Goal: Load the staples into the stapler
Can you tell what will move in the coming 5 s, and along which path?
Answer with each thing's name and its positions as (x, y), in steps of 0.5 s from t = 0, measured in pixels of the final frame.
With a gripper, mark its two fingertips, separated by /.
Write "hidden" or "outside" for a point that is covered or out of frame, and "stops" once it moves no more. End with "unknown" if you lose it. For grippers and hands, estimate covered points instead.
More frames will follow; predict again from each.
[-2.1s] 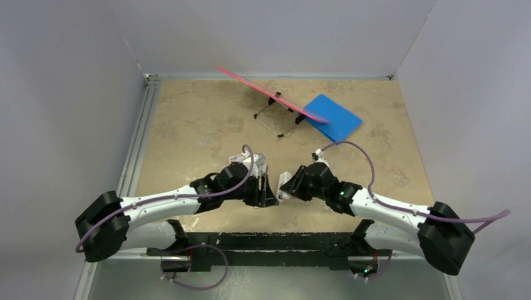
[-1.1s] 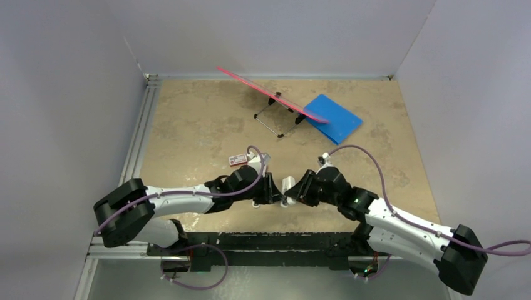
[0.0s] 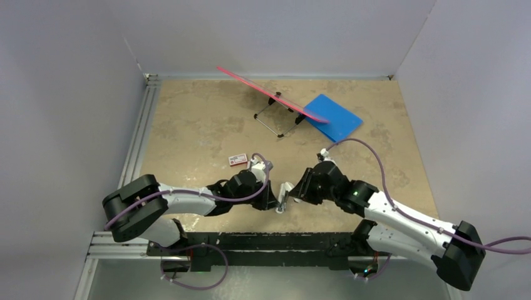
white stapler: (285, 196) (285, 199) (286, 202) (285, 204) (287, 207) (289, 208) (291, 208) (294, 206) (294, 198) (294, 187) (295, 188)
robot's left gripper: (278, 204)/(280, 205) (279, 207)/(280, 207) (279, 207)/(281, 208) (279, 209)/(280, 209) (285, 214)/(286, 214) (285, 214)/(286, 214) (287, 214)/(288, 214) (291, 214)/(291, 214) (294, 214)/(295, 214) (289, 214)/(289, 214) (277, 211)/(286, 210)
robot's right gripper: (290, 193)/(296, 195) (294, 182)/(300, 184) (294, 173)/(301, 176) (292, 173)/(302, 177) (282, 201)/(295, 204) (282, 214)/(292, 217) (288, 211)/(295, 213) (293, 190)/(299, 193) (288, 179)/(294, 182) (285, 173)/(290, 176) (290, 176)/(294, 179)

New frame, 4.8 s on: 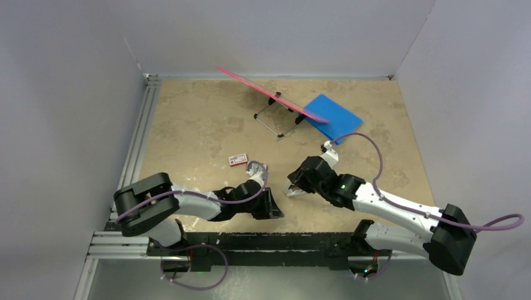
robot's left gripper: (279, 215)/(283, 214) (277, 208)/(288, 206) (280, 198)/(291, 193) (288, 195)/(298, 190) (286, 199)/(295, 196) (286, 205)/(292, 206) (288, 204)/(298, 207) (294, 194)/(301, 193) stops
robot's right gripper: (290, 176)/(295, 179) (290, 177)/(293, 181) (292, 174)/(294, 179) (294, 175)/(295, 180) (295, 175)/(296, 180) (300, 170)/(302, 175) (303, 170)/(304, 175) (302, 170)/(302, 175) (301, 171)/(301, 176) (300, 172)/(299, 177) (297, 173)/(296, 178)

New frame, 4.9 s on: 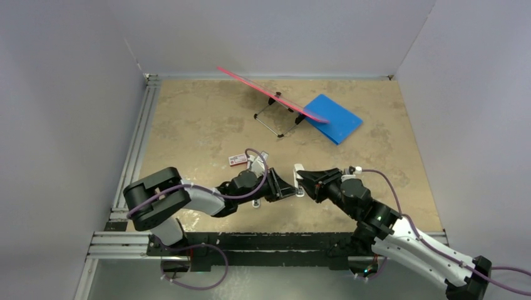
white stapler: (299, 180) (299, 184) (298, 189) (291, 193) stops
robot's left gripper: (296, 191)/(298, 190) (300, 194)/(300, 194) (295, 198)/(296, 198) (288, 206)/(289, 206) (287, 210)/(287, 210) (288, 210)/(288, 210) (288, 210)/(289, 210) (288, 209)/(289, 209) (289, 209)/(291, 209) (288, 209)/(290, 208) (278, 208)/(283, 208)
robot's right gripper: (297, 173)/(297, 178) (297, 173)/(296, 178) (297, 175)/(297, 180) (295, 176)/(296, 181) (292, 174)/(294, 178) (288, 166)/(291, 170) (285, 165)/(291, 170) (290, 170)/(298, 175) (290, 174)/(299, 178) (289, 172)/(301, 176) (294, 165)/(307, 169)

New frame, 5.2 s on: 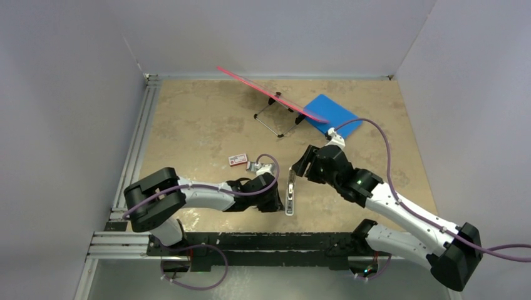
small tray of staples: (257, 167) (257, 167) (257, 167) (257, 167) (257, 167) (260, 168) (265, 168) (268, 168) (268, 168) hidden hidden
robot's left gripper: (281, 208)/(283, 208) (279, 207)/(282, 207) (254, 181)/(266, 182) (233, 170)/(249, 168) (238, 171)/(253, 167) (250, 165)/(261, 162) (258, 166)/(265, 164) (241, 161)/(250, 158) (218, 153)/(229, 151) (215, 157)/(227, 156) (215, 158)/(226, 157)
robot's right gripper: (294, 166)/(307, 170) (296, 169)/(308, 173) (290, 184)/(302, 187) (266, 164)/(277, 165) (265, 151)/(276, 152) (265, 148)/(277, 149) (269, 150)/(277, 151) (268, 154)/(274, 155) (263, 161)/(269, 164) (263, 166)/(266, 168) (266, 165)/(270, 167)

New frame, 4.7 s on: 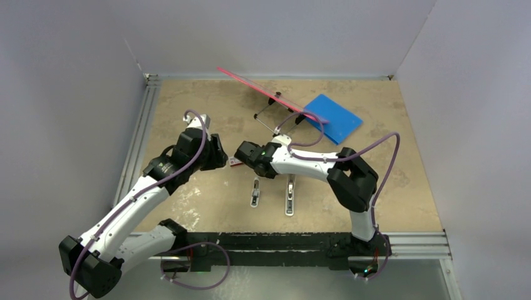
robot's right gripper: (266, 166)/(270, 168) (266, 166)/(270, 168) (266, 164)/(270, 167) (262, 157)/(265, 158) (263, 169)/(266, 171) (267, 164)/(272, 166) stops

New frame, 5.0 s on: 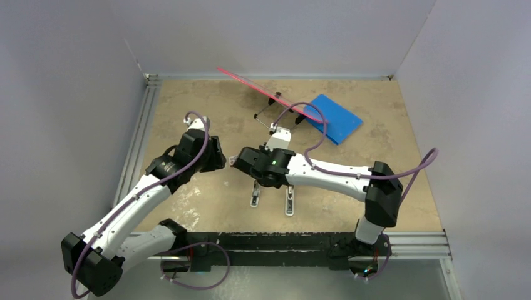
robot's left gripper: (213, 161)/(225, 159) (214, 164)/(225, 162) (214, 166)/(226, 164) (217, 170)/(228, 169) (228, 191)/(231, 191) (231, 192)/(233, 191) (230, 192)/(233, 192) (233, 196)/(235, 195) (243, 197)/(245, 197) (251, 199)/(252, 199) (243, 197)/(243, 197)
robot's right gripper: (266, 162)/(269, 163) (269, 193)/(273, 193) (268, 205)/(271, 205) (266, 208)/(277, 208) (267, 208)/(274, 208) (268, 207)/(273, 207) (269, 206)/(272, 207) (270, 206)/(272, 206) (269, 194)/(272, 195) (262, 189)/(265, 190) (256, 187)/(259, 188)

